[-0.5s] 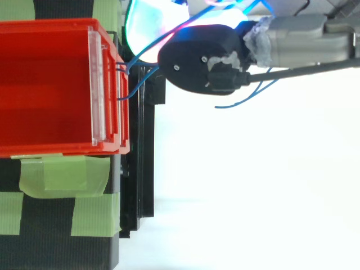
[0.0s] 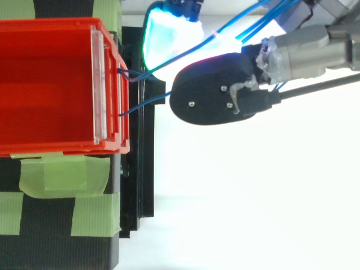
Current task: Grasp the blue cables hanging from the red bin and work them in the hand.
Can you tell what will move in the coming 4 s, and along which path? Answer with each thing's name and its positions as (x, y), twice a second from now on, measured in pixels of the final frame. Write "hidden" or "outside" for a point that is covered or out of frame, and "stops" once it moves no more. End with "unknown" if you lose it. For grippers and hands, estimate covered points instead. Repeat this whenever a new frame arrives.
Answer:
blue cables: (201, 61) (206, 60) (211, 59) (214, 59) (213, 67) (214, 72) stops
robot's hand: (200, 73) (204, 81) (218, 50) (223, 45) (219, 58) (219, 61) stops

